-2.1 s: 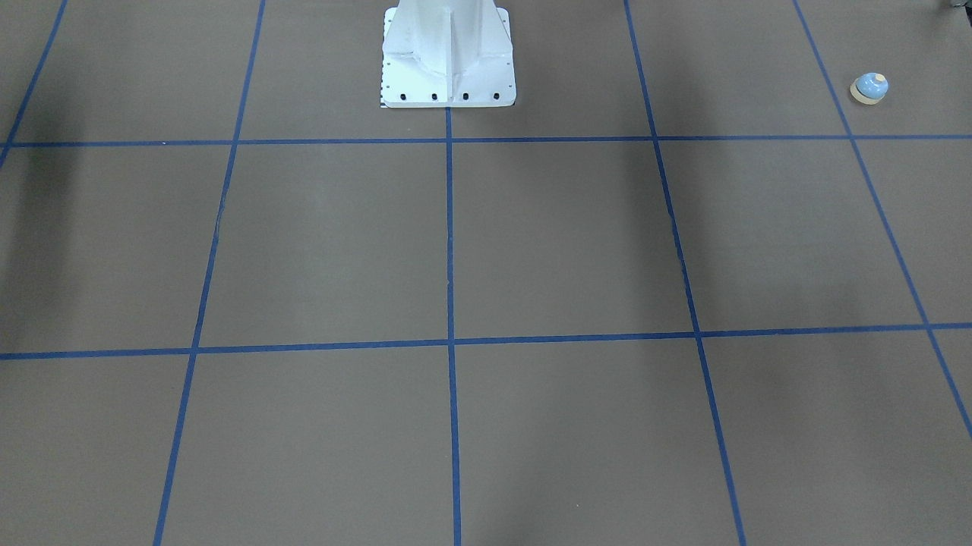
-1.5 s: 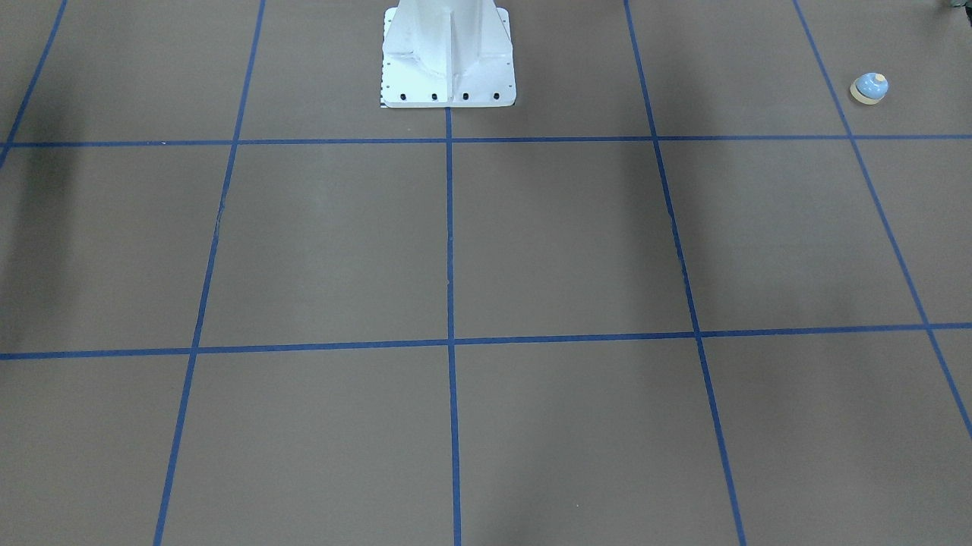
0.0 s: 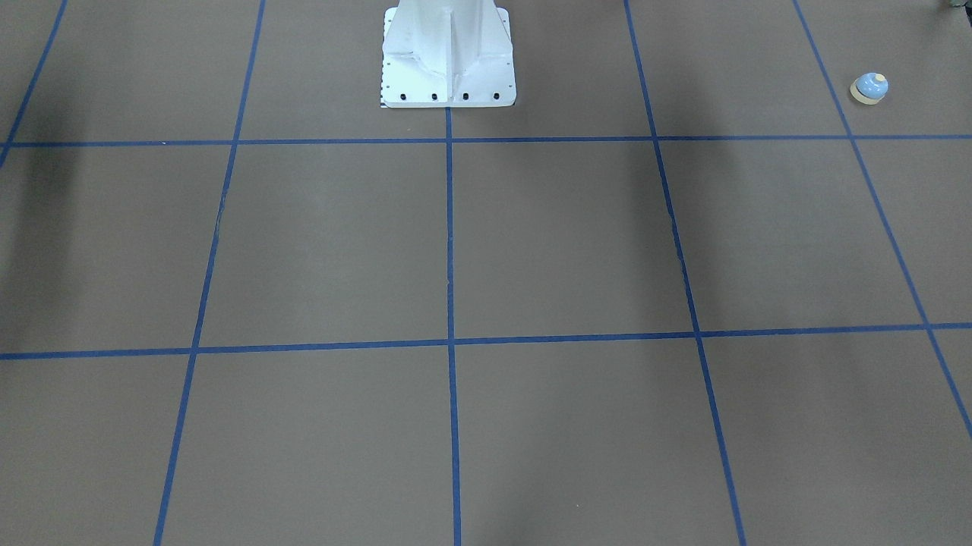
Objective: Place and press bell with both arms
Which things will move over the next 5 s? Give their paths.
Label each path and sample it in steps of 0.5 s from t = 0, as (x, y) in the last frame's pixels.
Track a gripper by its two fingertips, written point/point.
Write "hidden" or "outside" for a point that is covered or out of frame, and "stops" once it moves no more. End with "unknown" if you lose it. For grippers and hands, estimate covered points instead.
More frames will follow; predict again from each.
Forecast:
robot's left gripper: outside outside/(922, 151) (933, 141)/(886, 135) (914, 115)/(871, 109) (909, 91)/(868, 84) (904, 85)/(864, 79) (899, 83)/(858, 78) stops

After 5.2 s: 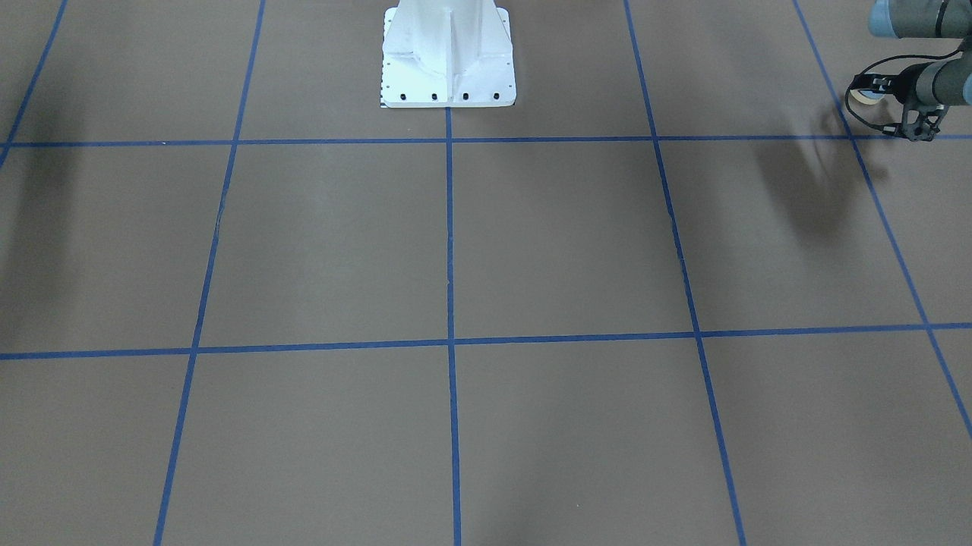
small blue bell: (869, 88) (867, 83) (866, 78) (864, 76) (850, 131) (837, 186) (735, 239) hidden hidden hidden hidden
robot's left gripper: (894, 90)/(855, 85) (885, 91)/(857, 86) (882, 86)/(855, 80) (877, 83)/(849, 75) (882, 137)/(850, 129) (858, 188)/(820, 183) (743, 249)/(702, 249) (608, 302)/(569, 306) (529, 312)/(491, 317) (489, 307)/(451, 312) (473, 303)/(435, 307)

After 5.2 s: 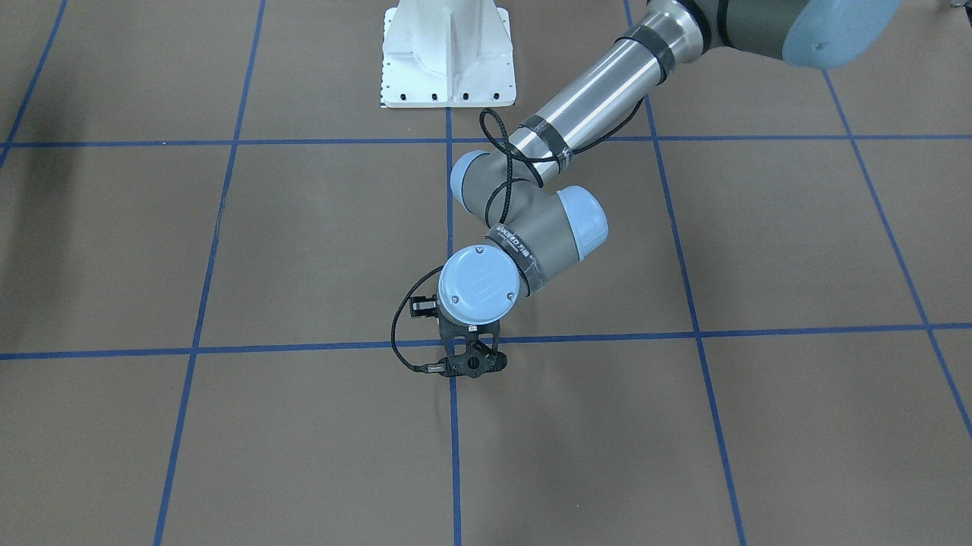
robot's left gripper: (477, 307)/(430, 311) (481, 313)/(425, 318) (558, 334)/(496, 337) (746, 331)/(685, 325) (931, 292)/(865, 277) outside outside stops
robot's right gripper: outside outside outside outside (92, 234)/(29, 257) (209, 246)/(142, 266) (327, 254)/(261, 269) (454, 283)/(393, 290) (470, 301)/(444, 303) (462, 316)/(462, 316) (463, 323)/(463, 323)

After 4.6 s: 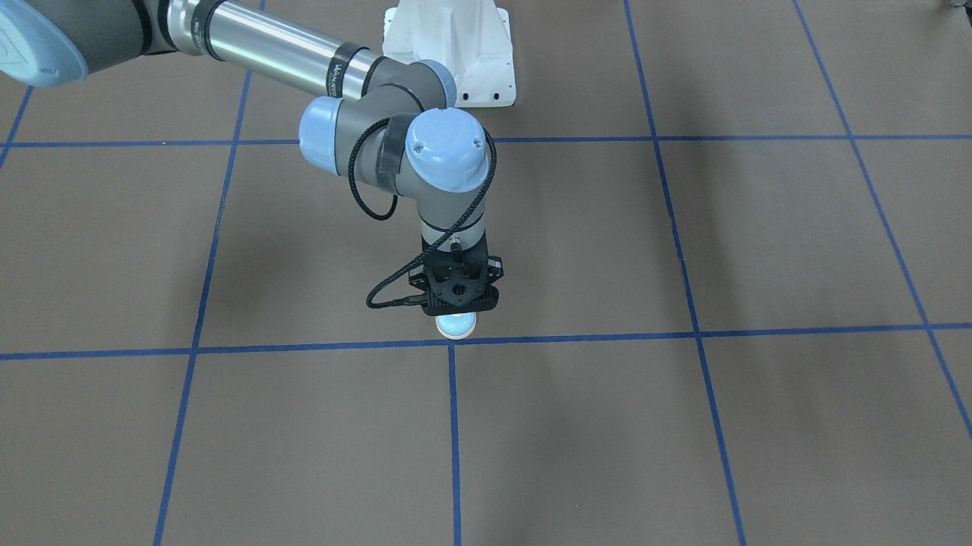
robot's right gripper: (463, 317)/(463, 317) (463, 323)/(463, 323) (460, 323)/(460, 323) (461, 319)/(461, 319) (466, 319)/(466, 319) (458, 316)/(457, 316) (332, 318)/(277, 325) (75, 311)/outside outside outside outside

